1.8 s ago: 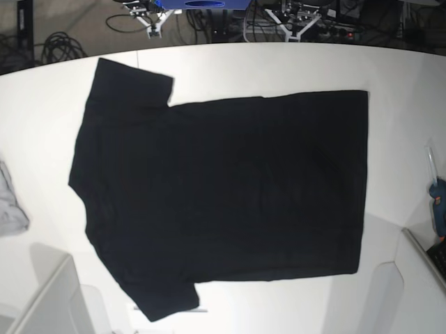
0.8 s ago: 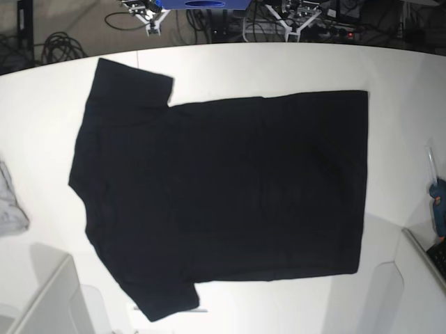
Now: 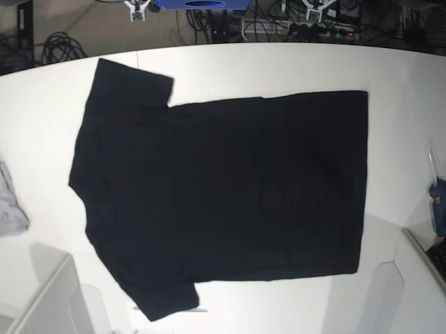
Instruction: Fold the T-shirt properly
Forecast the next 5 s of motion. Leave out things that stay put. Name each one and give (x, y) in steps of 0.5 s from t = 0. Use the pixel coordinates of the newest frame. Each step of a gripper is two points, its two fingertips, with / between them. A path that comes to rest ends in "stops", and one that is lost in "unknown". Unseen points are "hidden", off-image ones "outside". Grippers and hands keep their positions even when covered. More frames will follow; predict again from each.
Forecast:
robot's left gripper: (309, 6)/(309, 6) (321, 2)/(321, 2) (345, 21)/(345, 21) (351, 64)/(351, 64) (397, 82)/(378, 81) (414, 85)/(394, 83) (402, 88)/(382, 86) (386, 89)/(368, 89) (380, 107)/(364, 109) (360, 112)/(344, 113) (353, 112)/(347, 113)
robot's right gripper: (144, 1)/(144, 1) outside (84, 33)/(84, 33) (85, 82)/(85, 82) (79, 128)/(70, 116) (75, 116)/(69, 102) (100, 116)/(89, 106) stops

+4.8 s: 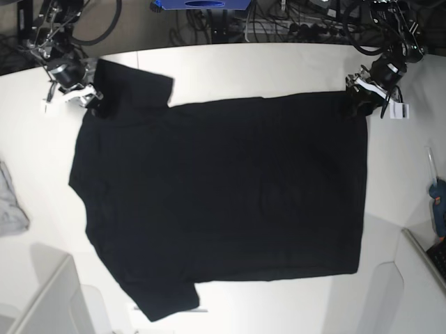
black T-shirt: (215, 189) (215, 189) (219, 182) (219, 172) (218, 161) (217, 158) (218, 161) (218, 170) (219, 181) (219, 188) (219, 190)
robot's left gripper: (358, 113)/(343, 115) (349, 111)/(349, 111) (356, 106)/(355, 106) (356, 86)/(356, 86) (356, 73)/(356, 73) (355, 87)/(355, 87) (362, 106)/(361, 106) (363, 123)/(362, 123) (365, 130)/(364, 131) (369, 142)/(369, 143) (364, 150)/(364, 151)
robot's right gripper: (102, 115)/(91, 106) (100, 108)/(100, 107) (101, 100)/(100, 100) (104, 74)/(103, 73) (106, 63)/(105, 63) (102, 92)/(101, 91) (104, 118)/(103, 118) (104, 144)/(103, 144) (101, 159)/(101, 159) (102, 171)/(102, 170) (105, 178)/(105, 177)

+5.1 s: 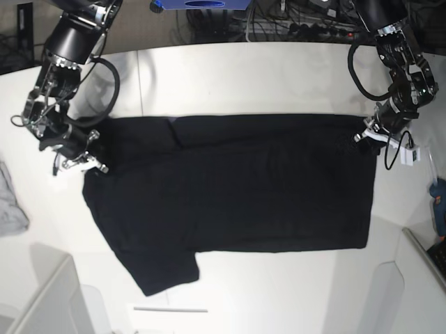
black T-shirt: (219, 190) (219, 191) (219, 191) (219, 191) (219, 191) (219, 191) (219, 191) (219, 191) (219, 191) (220, 180) (222, 166)
robot's left gripper: (363, 155)/(363, 155) (366, 162)/(365, 163) (359, 165)/(358, 166) (368, 164)/(356, 169) (405, 148)/(381, 159) (392, 113)/(370, 123) (384, 126)/(363, 137) (381, 135)/(363, 148) (370, 139)/(359, 146) (364, 137)/(363, 138) (370, 111)/(369, 112)
robot's right gripper: (106, 178)/(105, 178) (103, 182)/(103, 181) (104, 181)/(104, 180) (103, 181)/(95, 174) (74, 156)/(67, 149) (96, 122)/(87, 109) (93, 135)/(85, 121) (89, 139)/(82, 125) (86, 143)/(80, 129) (84, 133)/(83, 132) (77, 115)/(77, 115)

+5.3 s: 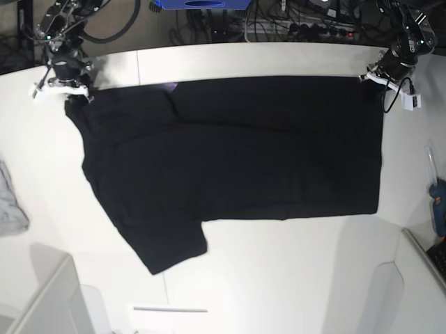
black T-shirt: (224, 157) (224, 142) (224, 133) stops
robot's left gripper: (371, 98)/(370, 99) (371, 83)/(370, 83) (371, 74)/(370, 74) (371, 72)/(370, 72) (417, 66)/(402, 72) (433, 104)/(433, 104) (407, 136)/(407, 136) (404, 154)/(403, 154) (403, 150)/(403, 150) stops
robot's right gripper: (74, 106)/(74, 106) (76, 83)/(76, 82) (77, 77)/(77, 76) (78, 77)/(76, 75) (68, 70)/(61, 56) (40, 109)/(31, 96) (54, 167)/(44, 154) (79, 211)/(67, 200) (108, 231)/(94, 222) (114, 225)/(100, 218) (134, 224)/(120, 219)

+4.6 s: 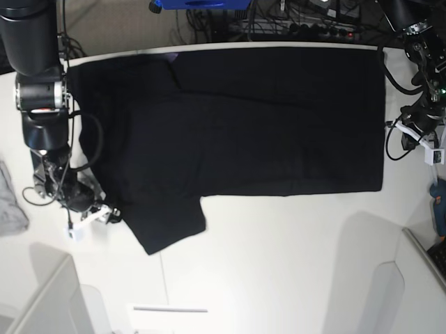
robot's left gripper: (404, 150)/(403, 150) (403, 150)/(403, 150) (415, 157)/(396, 159) (409, 179)/(387, 184) (389, 191)/(368, 196) (374, 194)/(362, 197) (364, 196)/(363, 196) (365, 193)/(364, 193) (373, 194)/(372, 194) (374, 184)/(373, 184) (382, 175)/(380, 175)
robot's right gripper: (117, 224)/(103, 217) (134, 225)/(119, 219) (125, 219)/(125, 219) (123, 220)/(122, 219) (123, 220)/(123, 219) (123, 220)/(123, 219) (126, 221)/(126, 220) (114, 225)/(114, 225) (113, 217)/(112, 217) (111, 212)/(111, 212) (100, 200)/(100, 199)

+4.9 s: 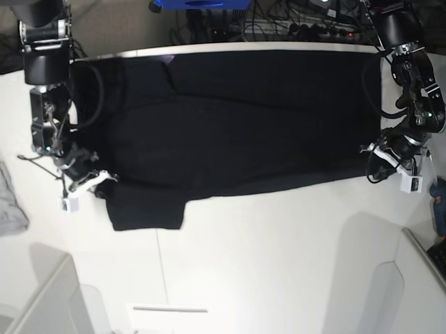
black T-shirt: (222, 127) (222, 119) (221, 111) (221, 103) (223, 98) (224, 96) (225, 95) (226, 94) (229, 90) stops
robot's left gripper: (375, 179)/(374, 179) (380, 162)/(379, 162) (373, 145)/(372, 145) (381, 139)/(380, 139) (387, 123)/(385, 123) (384, 104)/(383, 103) (383, 102)/(382, 102) (385, 100)/(384, 99) (385, 93)/(384, 92) (404, 98)/(378, 92) (379, 87)/(379, 87)
robot's right gripper: (105, 202)/(104, 202) (98, 191)/(97, 191) (91, 180)/(90, 180) (89, 163)/(88, 163) (79, 146)/(78, 146) (83, 129)/(82, 129) (84, 120)/(84, 120) (88, 108)/(88, 108) (91, 101)/(89, 100) (81, 114)/(70, 110) (97, 116)/(97, 116)

